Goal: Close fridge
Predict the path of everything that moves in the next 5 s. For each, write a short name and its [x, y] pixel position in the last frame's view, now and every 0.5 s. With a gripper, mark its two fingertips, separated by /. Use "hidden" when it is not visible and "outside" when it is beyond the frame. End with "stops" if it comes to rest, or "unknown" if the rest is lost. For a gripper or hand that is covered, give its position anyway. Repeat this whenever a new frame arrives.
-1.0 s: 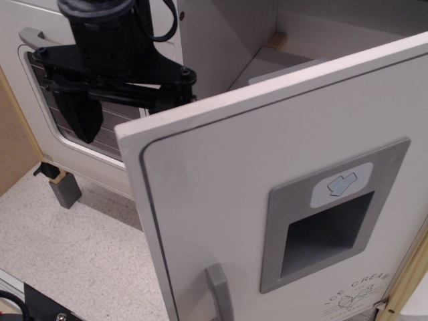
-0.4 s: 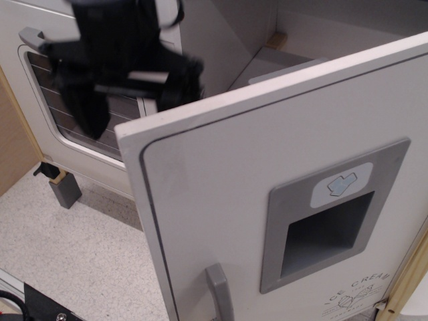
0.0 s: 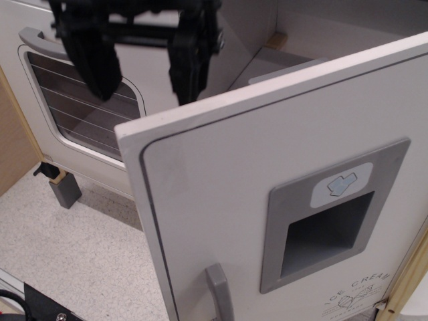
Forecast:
white toy fridge door: [288, 203] [288, 203] [288, 203] [284, 191] [278, 170] [276, 156] [276, 156] [276, 154] [277, 144] [284, 130] [296, 118]
black robot gripper: [105, 100]/[187, 110] [107, 87]/[184, 112] [123, 104]/[191, 148] [122, 86]/[189, 126] [115, 56]/[185, 83] [84, 27]/[159, 49] [105, 120]/[181, 159] [145, 158]/[217, 189] [165, 139]/[233, 151] [172, 114]/[236, 119] [191, 86]/[252, 88]

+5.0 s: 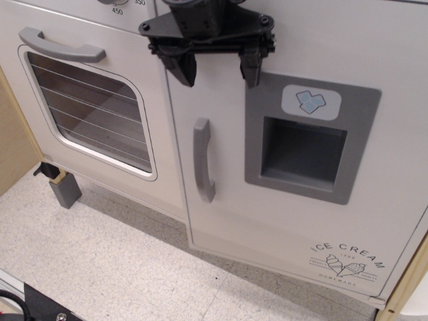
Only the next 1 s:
white toy fridge door: [296, 118] [306, 108] [306, 108]
black robot gripper: [191, 86]/[252, 88] [191, 74]/[251, 73] [179, 80]/[239, 80]

